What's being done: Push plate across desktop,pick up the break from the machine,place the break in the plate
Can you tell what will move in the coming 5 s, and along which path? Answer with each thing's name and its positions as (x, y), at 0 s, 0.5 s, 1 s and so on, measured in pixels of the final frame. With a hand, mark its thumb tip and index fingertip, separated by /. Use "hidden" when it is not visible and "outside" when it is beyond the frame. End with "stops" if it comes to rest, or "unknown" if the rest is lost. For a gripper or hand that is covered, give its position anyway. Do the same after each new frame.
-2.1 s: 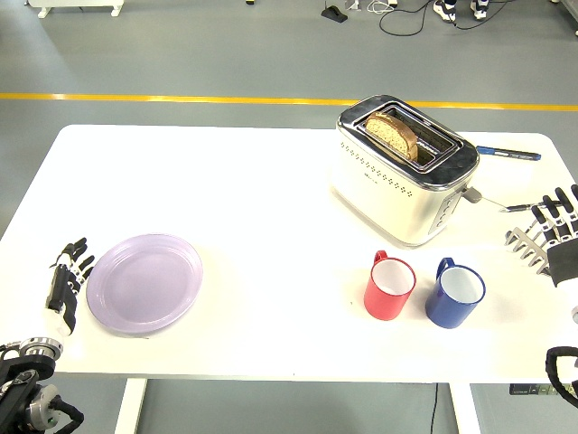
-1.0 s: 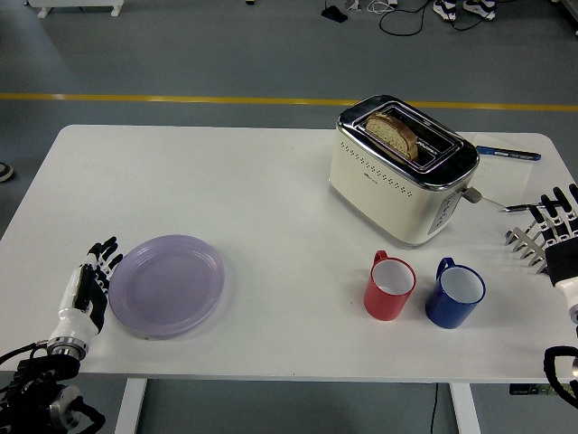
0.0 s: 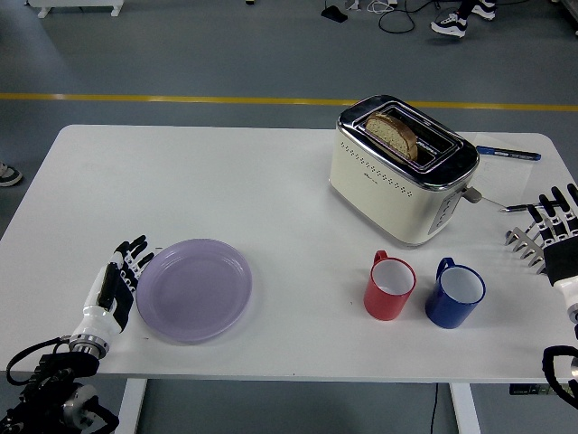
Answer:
purple plate: (194, 290) (206, 297) (217, 302) (224, 305) (233, 308) (243, 311) (252, 314) (259, 315) (266, 318) (273, 320) (279, 320)
left hand: (126, 242)/(144, 236) (139, 246)/(160, 240) (148, 245)/(170, 239) (155, 243)/(177, 239) (165, 244)/(188, 239) (176, 242)/(199, 239) (187, 241)/(211, 238) (195, 241)/(219, 239) (203, 242)/(228, 240) (213, 243)/(237, 241) (221, 242)/(245, 241)

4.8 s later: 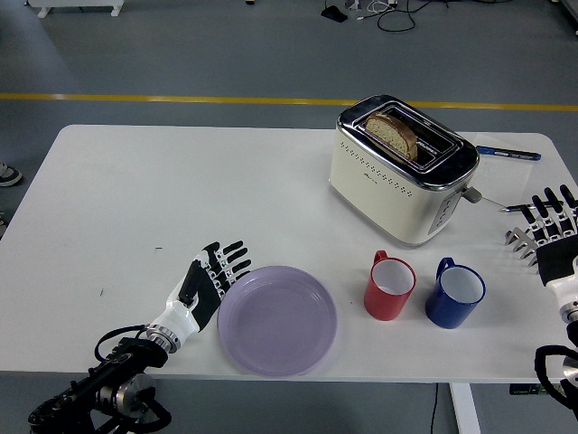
slice of bread: (390, 146) (390, 146) (390, 146) (390, 146) (390, 146) (390, 146) (390, 146) (390, 146) (390, 146) (396, 137) (400, 95)
left hand: (218, 243)/(242, 242) (225, 240)/(249, 240) (197, 230)/(221, 229) (123, 223)/(152, 218) (88, 231)/(121, 222) (40, 231)/(73, 220) (0, 222)/(26, 207) (0, 215)/(11, 197) (0, 212)/(19, 196) (0, 212)/(25, 196) (0, 212)/(26, 196)
right hand: (576, 196)/(563, 185) (576, 196)/(560, 185) (576, 173)/(570, 161) (576, 124)/(568, 111) (504, 118)/(507, 88) (413, 131)/(421, 88) (378, 132)/(388, 91) (384, 134)/(394, 99) (387, 137)/(396, 107) (399, 121)/(401, 99) (411, 70)/(413, 49)

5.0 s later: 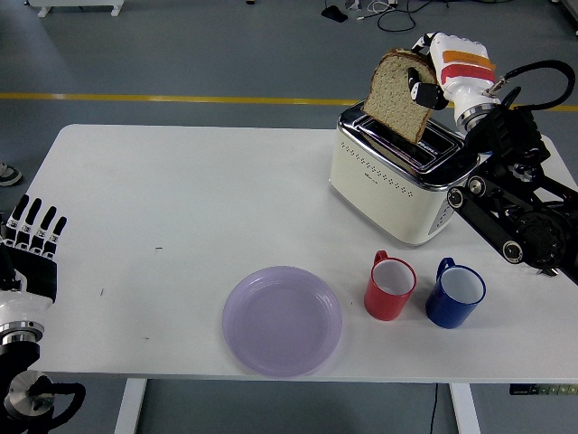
slice of bread: (400, 95) (368, 99) (299, 237) (288, 302) (275, 316) (278, 308) (278, 312) stops
left hand: (0, 212)/(26, 196) (0, 217)/(30, 201) (0, 217)/(32, 203) (2, 215)/(34, 200) (5, 214)/(37, 198) (8, 213)/(39, 198) (12, 214)/(43, 199) (16, 219)/(47, 203) (19, 221)/(49, 205) (18, 220)/(48, 204) (21, 224)/(50, 208)
right hand: (411, 70)/(413, 49) (385, 70)/(387, 47) (313, 203)/(315, 178) (294, 270)/(298, 239) (278, 284)/(283, 252) (281, 281)/(276, 254) (283, 269)/(276, 233) (271, 254)/(266, 213) (292, 176)/(285, 144) (469, 41)/(452, 24) (563, 93)/(555, 78)

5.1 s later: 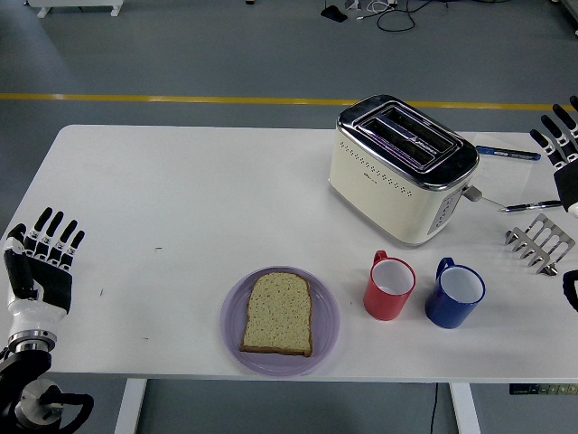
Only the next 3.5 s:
left hand: (22, 225)/(51, 209) (23, 225)/(52, 209) (26, 231)/(56, 216) (20, 224)/(50, 208) (22, 215)/(52, 199) (23, 213)/(53, 195) stops
right hand: (576, 113)/(572, 98) (564, 169)/(545, 159) (571, 178)/(552, 168) (576, 173)/(561, 162) (576, 176)/(564, 165) (576, 180)/(566, 169) (576, 184)/(566, 174) (576, 187)/(567, 176)

